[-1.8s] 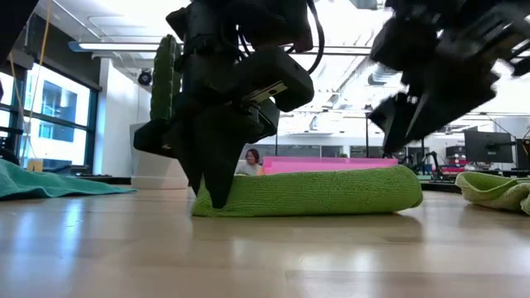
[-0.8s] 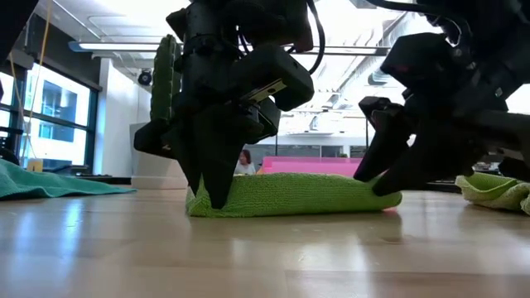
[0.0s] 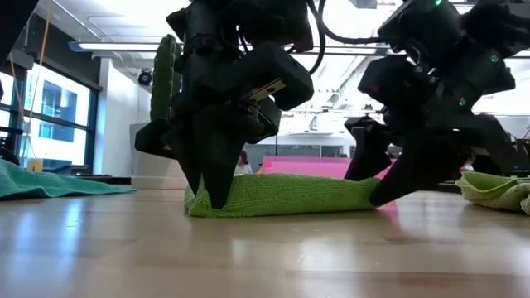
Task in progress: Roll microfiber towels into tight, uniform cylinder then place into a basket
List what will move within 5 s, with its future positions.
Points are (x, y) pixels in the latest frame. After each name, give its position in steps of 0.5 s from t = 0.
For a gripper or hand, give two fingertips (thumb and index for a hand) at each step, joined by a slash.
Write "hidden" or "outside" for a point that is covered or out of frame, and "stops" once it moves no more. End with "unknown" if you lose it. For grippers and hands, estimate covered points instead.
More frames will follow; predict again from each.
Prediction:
rolled green microfiber towel: (286, 195) (283, 195) (282, 192) (282, 189) (282, 189) (278, 189) (277, 189) (277, 189) (277, 190) (279, 192) (277, 195)
robot's left gripper: (202, 206)/(207, 205) (229, 187)/(234, 185) (188, 190)/(193, 189) (151, 181)/(151, 184) (106, 136)/(99, 139) outside (188, 68)/(188, 56) (221, 147)/(220, 150) (221, 149)/(222, 154) (212, 164)/(213, 171) (201, 186)/(204, 191)
robot's right gripper: (368, 202)/(343, 190) (371, 224)/(363, 221) (369, 223)/(367, 223) (368, 223)/(366, 222) (366, 221)/(364, 220) (362, 217)/(360, 217) (361, 216)/(358, 215) (360, 215)/(357, 215) (359, 215)/(357, 214) (359, 214)/(357, 214) (354, 206)/(346, 202)

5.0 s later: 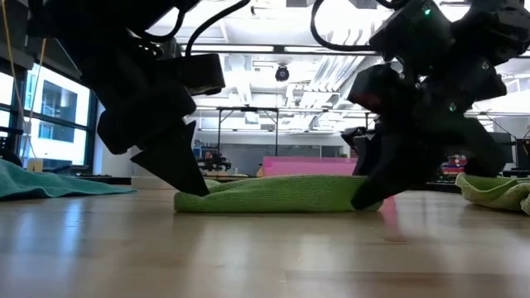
rolled green microfiber towel: (277, 195) (274, 194) (271, 194) (272, 191) (271, 191) (268, 193) (269, 196) (273, 195) (284, 183) stops
robot's left gripper: (201, 186)/(204, 191) (199, 188)/(203, 193) (198, 190)/(202, 194) (198, 190)/(202, 194) (197, 191)/(201, 195) (197, 191)/(201, 195) (202, 192)/(207, 194) (210, 183)/(213, 183) (218, 127)/(217, 122) (257, 86)/(259, 76) (259, 155)/(262, 162)
robot's right gripper: (354, 206)/(346, 202) (381, 182)/(350, 167) (337, 211)/(321, 190) (339, 201)/(324, 177) (337, 203)/(321, 174) (337, 210)/(322, 183) (340, 221)/(330, 208) (341, 224)/(340, 223) (383, 224)/(383, 225) (353, 198)/(353, 199) (344, 197)/(344, 198)

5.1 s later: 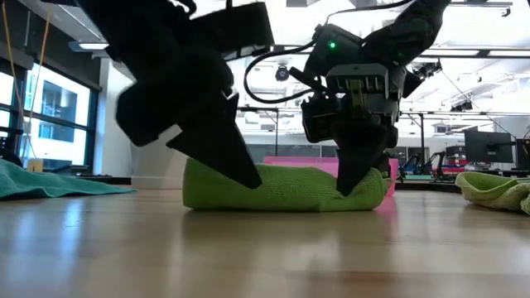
robot's left gripper: (258, 161)/(262, 169) (246, 163)/(247, 173) (233, 191)/(231, 201) (220, 205)/(220, 211) (220, 210)/(224, 210) (223, 209)/(229, 208) (223, 209)/(230, 208) (224, 209)/(231, 208) (224, 209)/(231, 208) (243, 165)/(253, 155) (258, 104)/(262, 94)
robot's right gripper: (344, 197)/(345, 198) (345, 197)/(345, 198) (344, 197)/(344, 198) (362, 191)/(346, 199) (408, 120)/(378, 131) (381, 144)/(359, 136) (388, 171)/(351, 159) (361, 205)/(335, 189) (361, 206)/(342, 194) (379, 212)/(376, 211) (375, 207)/(374, 207)

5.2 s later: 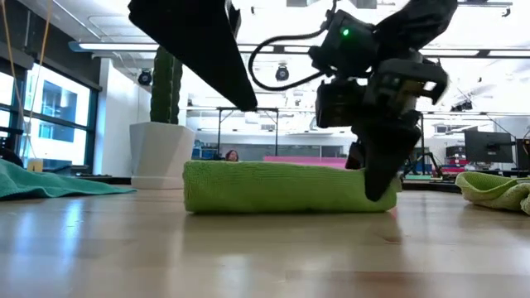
rolled green microfiber towel: (291, 188) (292, 189) (293, 189) (292, 191) (281, 193) (275, 194) (275, 193) (274, 191) (272, 195) stops
robot's left gripper: (258, 94)/(259, 92) (248, 143)/(248, 150) (239, 173)/(240, 183) (234, 199)/(236, 204) (222, 209)/(231, 204) (217, 211)/(228, 205) (215, 211)/(225, 206) (216, 211)/(227, 205) (217, 211)/(228, 205) (218, 210)/(229, 205) (221, 194)/(224, 191)
robot's right gripper: (369, 200)/(369, 201) (364, 195)/(364, 196) (363, 195)/(363, 196) (366, 197)/(363, 201) (373, 206)/(353, 205) (359, 204)/(339, 194) (343, 193)/(317, 178) (371, 152)/(345, 143) (369, 177)/(339, 161) (373, 218)/(341, 199) (367, 220)/(355, 216)

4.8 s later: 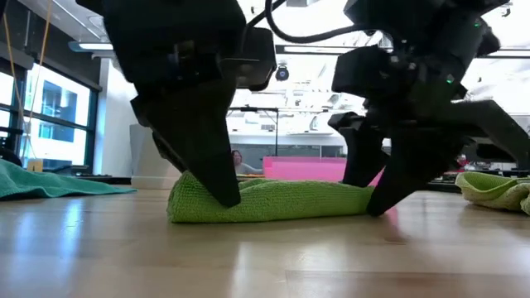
rolled green microfiber towel: (271, 200) (275, 191) (281, 188) (287, 187) (287, 194) (289, 185) (304, 141) (312, 121) (310, 137) (308, 153) (308, 166)
human hand on the left: outside outside outside outside outside outside outside outside outside (171, 112)/(190, 118) (175, 149)/(192, 150)
robot's left gripper: (218, 210)/(222, 207) (220, 152)/(223, 149) (258, 120)/(264, 113) (290, 153)/(301, 157) (284, 193)/(297, 198) (288, 206)/(290, 207) (310, 137)/(311, 137) (319, 103)/(319, 104) (312, 137)/(313, 138) (307, 149)/(307, 150) (306, 151)/(306, 152)
robot's right gripper: (375, 222)/(351, 211) (364, 219)/(363, 219) (370, 207)/(369, 208) (368, 202)/(367, 204) (366, 201)/(364, 204) (369, 152)/(361, 164) (393, 59)/(379, 78) (376, 60)/(365, 74) (353, 88)/(348, 96) (355, 99)/(351, 106) (355, 99)/(352, 106)

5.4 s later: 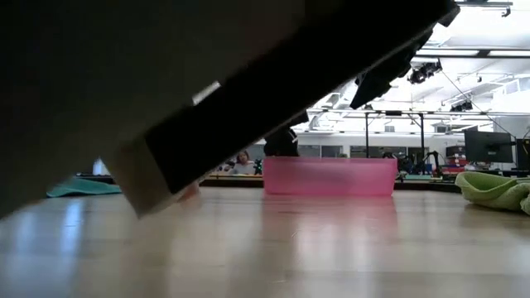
crumpled green microfiber towel: (507, 193) (507, 193) (507, 193) (507, 193) (507, 193) (501, 195) (491, 199) (481, 202) (447, 200) (424, 199) (424, 199)
human hand on the left: (180, 199)/(194, 194) (176, 199)/(195, 172) (203, 132)/(190, 124) outside outside outside outside outside outside outside outside
robot's left gripper: (306, 161)/(306, 162) (303, 163)/(303, 165) (301, 158)/(302, 162) (308, 134)/(310, 137) (299, 130)/(297, 129) (283, 106)/(276, 99) (246, 82)/(236, 67) (215, 1)/outside outside outside outside
robot's right gripper: (357, 100)/(353, 107) (358, 101)/(354, 107) (358, 101)/(355, 108) (398, 125)/(394, 130) (500, 127)/(493, 132) outside/(523, 135) outside outside (383, 182)/(370, 187) (364, 157)/(356, 166) (380, 177)/(377, 184)

